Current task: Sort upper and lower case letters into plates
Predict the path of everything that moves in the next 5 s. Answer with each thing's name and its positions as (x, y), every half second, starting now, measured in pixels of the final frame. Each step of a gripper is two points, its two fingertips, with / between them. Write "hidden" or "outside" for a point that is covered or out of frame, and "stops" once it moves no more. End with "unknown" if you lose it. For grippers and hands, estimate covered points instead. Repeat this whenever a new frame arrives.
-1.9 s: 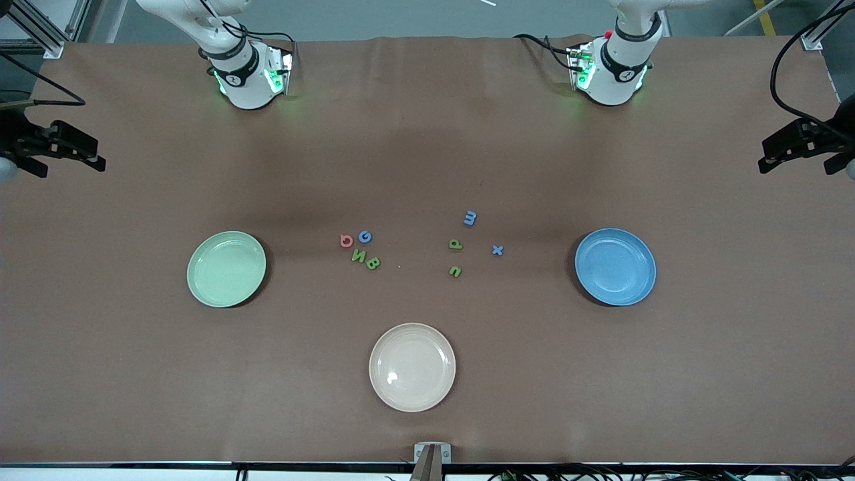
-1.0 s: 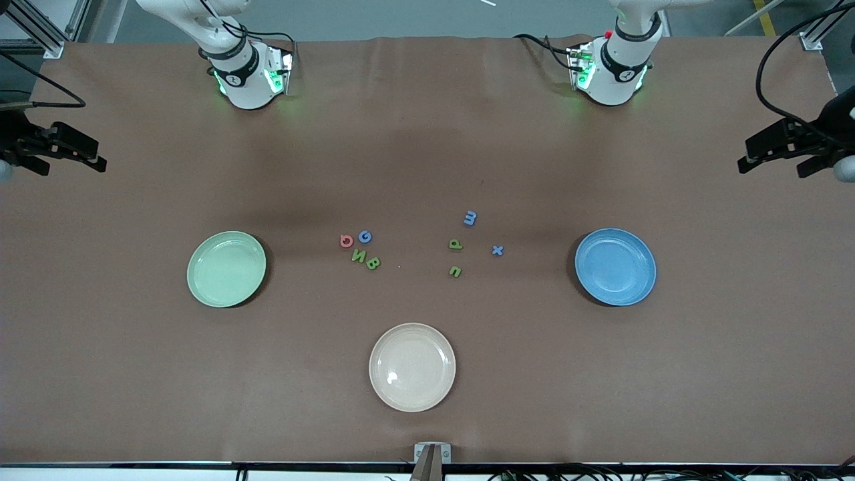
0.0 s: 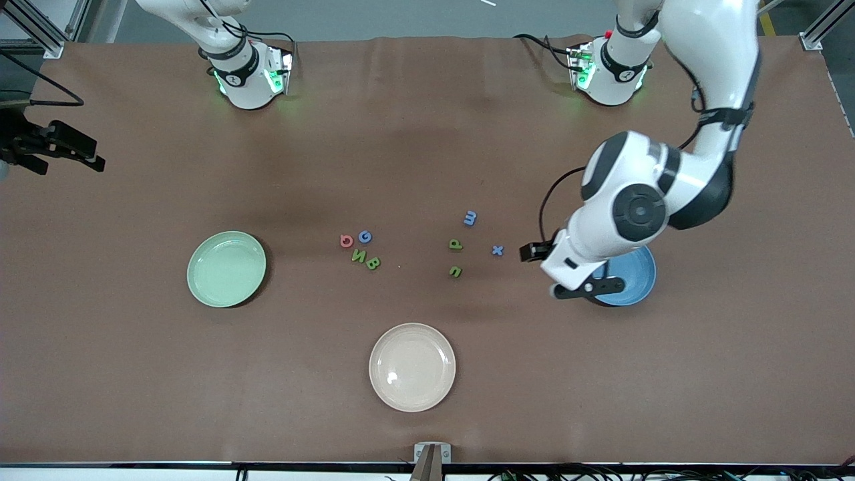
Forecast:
robot's left gripper: (530, 258)/(571, 253) (490, 271)/(527, 269) (481, 260)/(514, 259) (487, 252)/(511, 251) (487, 251)/(503, 251) (490, 252)/(500, 251) (513, 258)/(524, 258) (596, 259)/(607, 259) (628, 262)/(639, 263) stops
robot's right gripper: (50, 170)/(103, 167) (58, 183)/(109, 181) (90, 225)/(135, 227) (124, 225)/(164, 241) (222, 240)/(251, 262) (286, 232)/(308, 257) (309, 234)/(326, 259) (328, 234)/(341, 258) (337, 231)/(349, 254) (340, 230)/(352, 252) (344, 233)/(355, 257)

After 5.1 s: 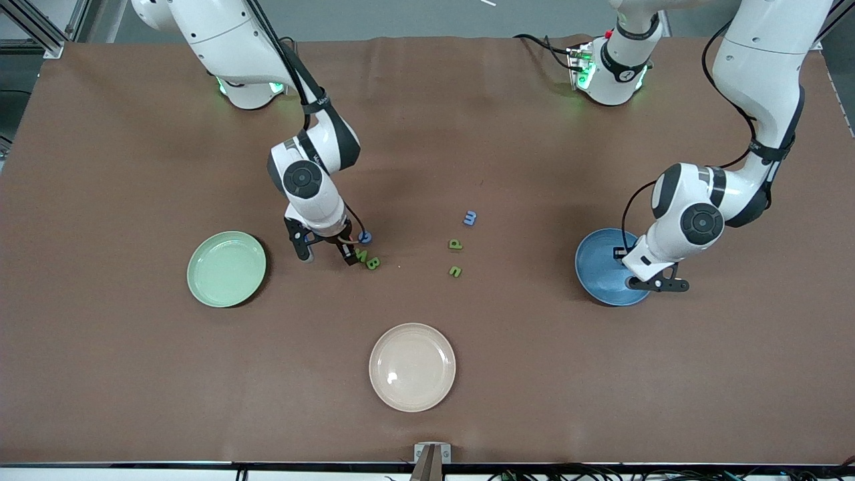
red letter Q: hidden (346, 240) (346, 240) (346, 240) (346, 240) hidden hidden hidden (230, 246) hidden hidden
robot's left gripper: (626, 262)/(636, 263) (619, 264)/(641, 265) (584, 266)/(621, 266) (503, 267)/(541, 265) (459, 270)/(494, 272) (448, 272)/(483, 274) (447, 271)/(475, 273) (451, 272)/(471, 274) (455, 274)/(467, 275) (456, 274)/(466, 275) (480, 276)/(490, 276)
robot's right gripper: (343, 235)/(354, 258) (337, 234)/(348, 258) (337, 232)/(349, 256) (339, 232)/(350, 255) (340, 232)/(351, 254) (345, 240)/(350, 252) (337, 242)/(343, 255) (280, 247)/(290, 258) (227, 246)/(239, 255) (219, 256)/(231, 263) (227, 250)/(239, 257)

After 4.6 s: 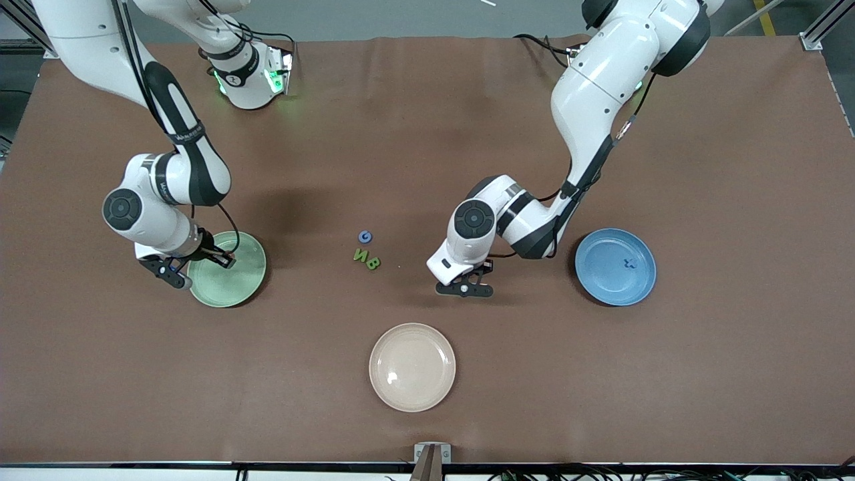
robot's left gripper: (457, 274)/(466, 275) (491, 278)/(501, 278) (566, 270)/(577, 271) (605, 269)/(616, 271) (613, 262)/(623, 264) (601, 262)/(624, 267) (576, 264)/(615, 269) (501, 257)/(539, 256) (449, 245)/(485, 244) (444, 244)/(474, 243) (447, 245)/(467, 245)
robot's right gripper: (220, 255)/(232, 262) (228, 250)/(239, 257) (222, 248)/(242, 260) (228, 248)/(261, 261) (278, 262)/(311, 271) (312, 259)/(343, 271) (336, 254)/(366, 267) (336, 255)/(365, 268) (333, 260)/(362, 274) (332, 259)/(362, 273) (337, 253)/(367, 266)

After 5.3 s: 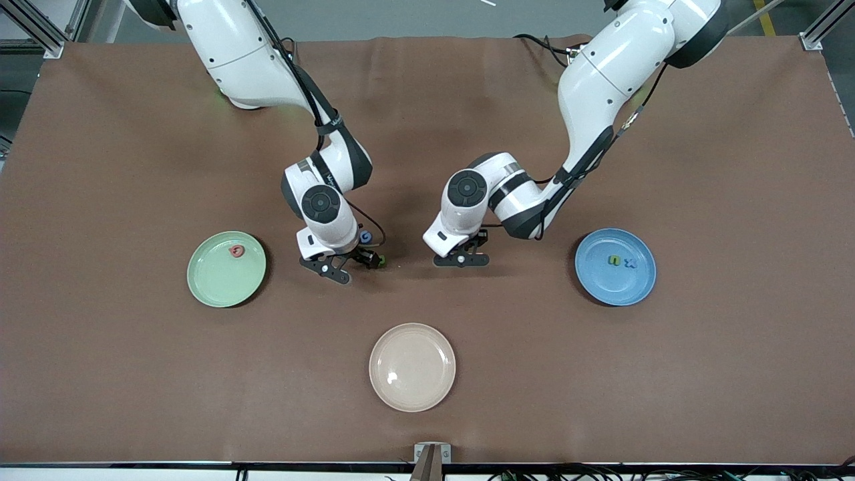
green letter N: hidden (361, 255) (361, 255) hidden hidden hidden (247, 262) (248, 263) (248, 263) hidden (248, 263)
robot's left gripper: (445, 248)/(466, 247) (448, 248)/(462, 248) (448, 249)/(461, 249) (479, 270)/(493, 270) (551, 268)/(565, 270) (598, 263)/(612, 265) (596, 257)/(610, 260) (591, 255)/(604, 258) (590, 256)/(603, 260) (593, 259)/(628, 268) (561, 252)/(600, 254)
robot's right gripper: (340, 252)/(369, 264) (346, 251)/(372, 261) (352, 252)/(365, 258) (330, 255)/(341, 259) (247, 262)/(259, 264) (225, 266)/(237, 267) (235, 267)/(246, 268) (241, 265)/(253, 266) (233, 259)/(261, 261) (273, 247)/(307, 255) (337, 237)/(368, 249)

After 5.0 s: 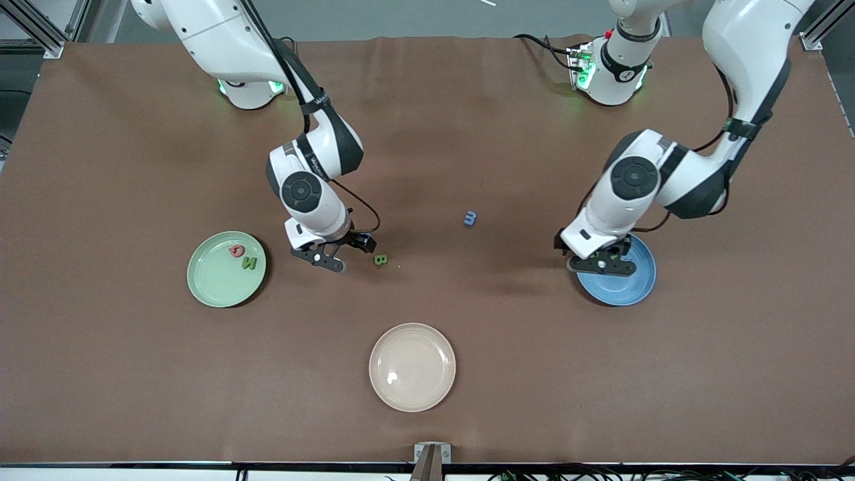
blue letter G: (365, 237) hidden (365, 237) (365, 237) hidden hidden hidden hidden (212, 266) (212, 266) hidden
robot's left gripper: (564, 252)/(603, 255) (481, 230)/(519, 233) (459, 216)/(493, 222) (455, 219)/(484, 225) (456, 216)/(480, 221) (460, 217)/(480, 221) (462, 217)/(474, 220) (465, 221)/(475, 223) (504, 259)/(515, 261) (581, 287)/(592, 289) (619, 287)/(630, 290)
robot's right gripper: (336, 237)/(367, 248) (347, 234)/(376, 247) (356, 232)/(379, 241) (362, 235)/(373, 240) (347, 240)/(358, 244) (255, 253)/(268, 255) (188, 264)/(201, 264) (198, 271)/(212, 271) (204, 270)/(216, 269) (202, 266)/(221, 266) (209, 262)/(243, 264)

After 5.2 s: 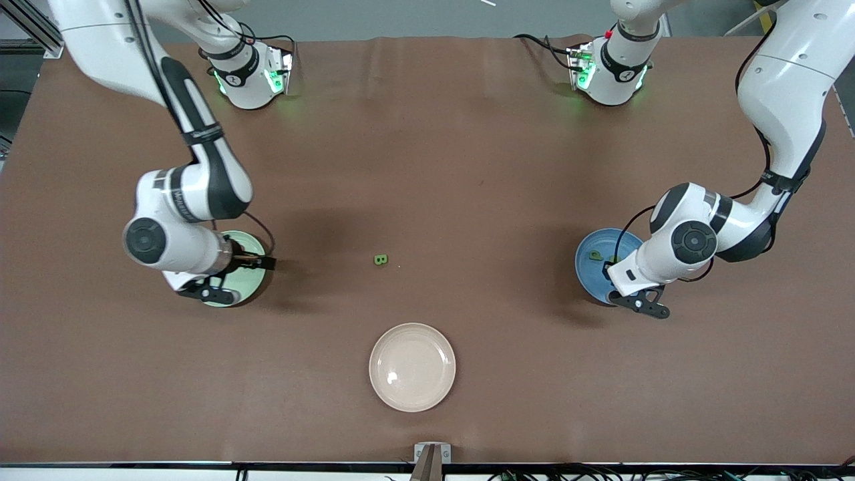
green letter B: (381, 259) (381, 259) (381, 259) (381, 259) (381, 259) (381, 259) (381, 259) (380, 259) (348, 264) (293, 271) (250, 273)
robot's left gripper: (616, 283)/(626, 286) (616, 282)/(626, 285) (615, 285)/(645, 294) (634, 279)/(677, 288) (676, 256)/(723, 257) (745, 208)/(801, 207) (790, 193)/(853, 189) stops
robot's right gripper: (238, 258)/(272, 264) (301, 258)/(333, 269) (346, 250)/(372, 270) (361, 248)/(382, 271) (366, 248)/(384, 271) (373, 244)/(391, 265) (372, 247)/(389, 265) (377, 253)/(385, 261) (366, 258)/(372, 264) (298, 265)/(306, 270) (227, 273)/(236, 276)

